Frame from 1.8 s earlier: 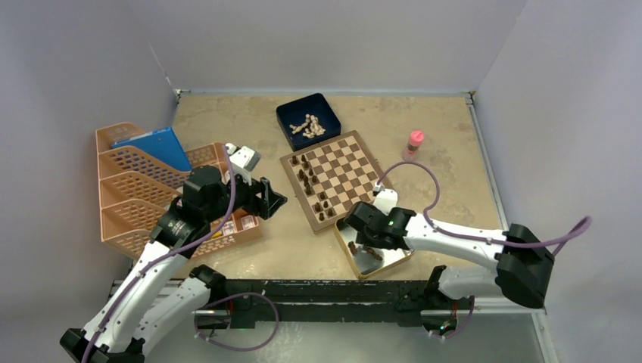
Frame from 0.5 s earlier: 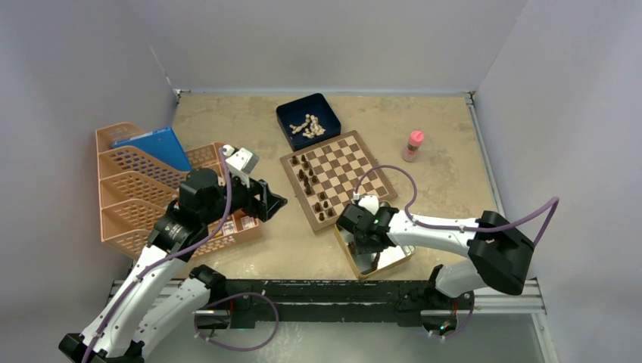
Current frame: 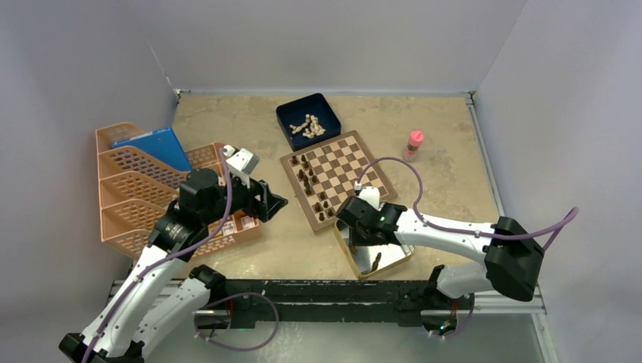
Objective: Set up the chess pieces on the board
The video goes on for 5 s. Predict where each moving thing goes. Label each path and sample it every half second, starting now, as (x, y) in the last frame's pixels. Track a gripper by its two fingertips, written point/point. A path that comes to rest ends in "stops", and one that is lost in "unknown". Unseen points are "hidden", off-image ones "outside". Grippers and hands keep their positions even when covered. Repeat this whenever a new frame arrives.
small dark brown chess piece: (352, 247) (352, 247) (352, 247) (352, 247) (353, 245) (349, 234) (329, 217) (317, 200) (308, 180) (302, 167) (303, 162)
robot's left gripper: (269, 187)/(286, 200) (267, 187)/(286, 198) (265, 185)/(284, 196) (265, 185)/(284, 196) (264, 185)/(283, 196) (274, 192)/(289, 200) (290, 202)/(300, 209) (295, 185)/(303, 193) (288, 162)/(297, 174) (295, 162)/(301, 173) (303, 160)/(309, 170)
robot's right gripper: (353, 239)/(362, 239) (349, 236)/(357, 236) (351, 237)/(359, 236) (349, 241)/(357, 240) (354, 241)/(358, 240) (348, 223)/(352, 223) (330, 210)/(333, 210) (317, 197)/(318, 199) (310, 174)/(310, 177) (304, 162)/(303, 165) (304, 158)/(303, 162)

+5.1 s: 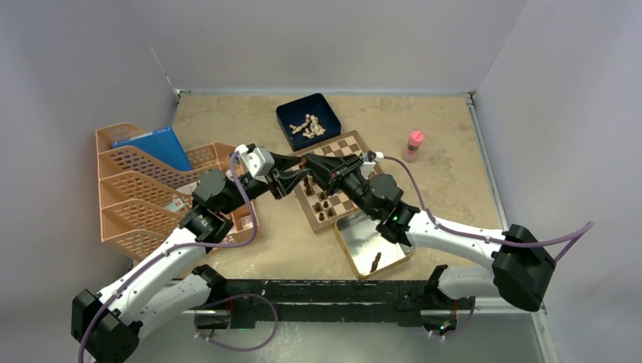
robot's left gripper: (304, 159)/(310, 168) (304, 157)/(309, 165) (303, 157)/(308, 165) (303, 160)/(305, 162) (308, 164)/(309, 166) (298, 153)/(300, 155) (295, 156)/(297, 157) (296, 162)/(298, 163) stops
robot's right gripper: (304, 157)/(303, 160) (305, 155)/(304, 158) (305, 156)/(303, 159) (305, 155)/(303, 160) (332, 163)/(329, 180) (358, 178)/(367, 187) (371, 185)/(382, 190) stops

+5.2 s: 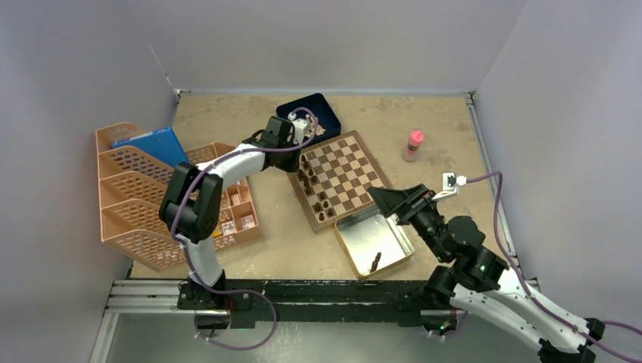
robot's left gripper: (295, 167)/(297, 168) (295, 167)/(297, 168) (297, 166)/(299, 167) (296, 166)/(298, 167) (295, 166)/(299, 168) (294, 167)/(299, 169) (295, 167)/(299, 169) (295, 167)/(299, 169) (295, 162)/(301, 165) (294, 147)/(305, 153) (275, 141)/(298, 151)
robot's right gripper: (369, 188)/(381, 192) (368, 188)/(381, 192) (368, 188)/(381, 192) (367, 189)/(380, 192) (367, 189)/(380, 192) (367, 189)/(380, 192) (370, 190)/(382, 193) (370, 190)/(382, 193) (370, 190)/(382, 193) (361, 195)/(378, 200) (364, 204)/(383, 213)

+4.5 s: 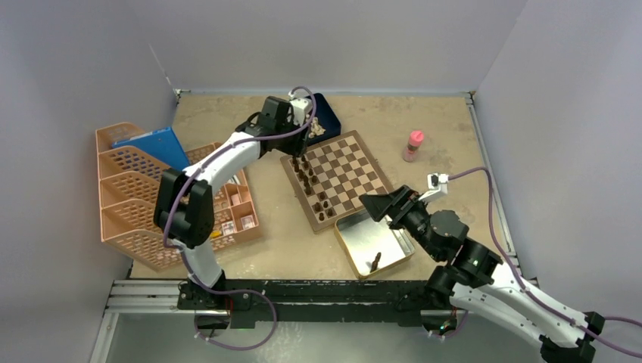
robot's left gripper: (293, 145)/(305, 151) (275, 145)/(298, 155) (282, 193)/(299, 204) (277, 191)/(295, 200) (276, 190)/(296, 191) (266, 204)/(287, 203) (266, 206)/(287, 205) (266, 206)/(287, 205) (267, 203)/(288, 204) stops
robot's right gripper: (360, 196)/(377, 201) (365, 204)/(383, 214) (366, 210)/(387, 221) (358, 224)/(371, 228) (356, 231)/(366, 234) (372, 244)/(380, 250) (376, 246)/(384, 251) (374, 247)/(381, 252) (376, 250)/(383, 254) (371, 245)/(374, 247) (365, 236)/(371, 238)

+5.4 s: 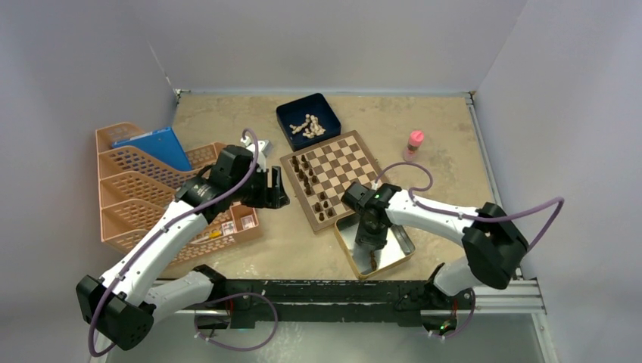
tall dark brown chess piece: (373, 261) (373, 261) (373, 261) (370, 255) (357, 231) (332, 197) (321, 185) (317, 179) (319, 183) stops
robot's left gripper: (269, 199)/(288, 201) (268, 198)/(288, 201) (268, 198)/(287, 201) (269, 196)/(287, 199) (279, 194)/(296, 196) (297, 204)/(309, 207) (308, 183)/(318, 189) (311, 173)/(319, 178) (316, 179)/(322, 185) (319, 183)/(323, 188) (319, 186)/(320, 189)
robot's right gripper: (364, 246)/(373, 248) (367, 249)/(376, 251) (368, 250)/(375, 251) (372, 252)/(375, 252) (358, 219)/(361, 219) (335, 184)/(337, 185) (323, 169)/(325, 170) (318, 168)/(319, 168) (322, 172)/(323, 173) (321, 171)/(322, 171) (322, 181)/(327, 181)

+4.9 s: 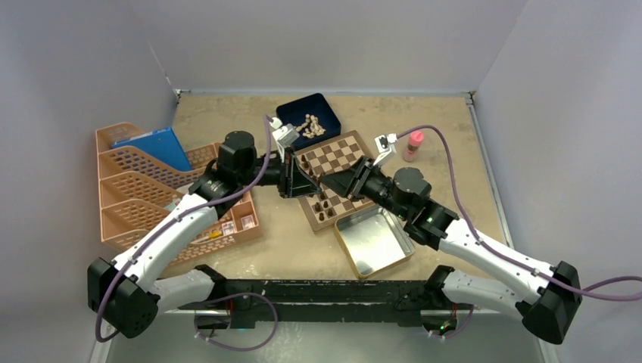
tall dark brown chess piece: (319, 185) (317, 194) (314, 198) (312, 199) (312, 198) (311, 197) (311, 198) (312, 196) (311, 195) stops
robot's left gripper: (319, 186)/(321, 188) (316, 191)/(317, 195) (315, 198)/(316, 202) (314, 199)/(315, 204) (313, 198)/(313, 202) (312, 197)/(312, 201) (312, 200)/(312, 205) (312, 195)/(313, 200) (312, 193)/(313, 199) (306, 192)/(308, 203) (303, 195)/(305, 206)
robot's right gripper: (321, 177)/(324, 178) (323, 185)/(329, 183) (316, 193)/(320, 192) (315, 193)/(318, 192) (318, 191)/(319, 190) (318, 191)/(319, 190) (317, 195)/(319, 194) (319, 191)/(321, 191) stops

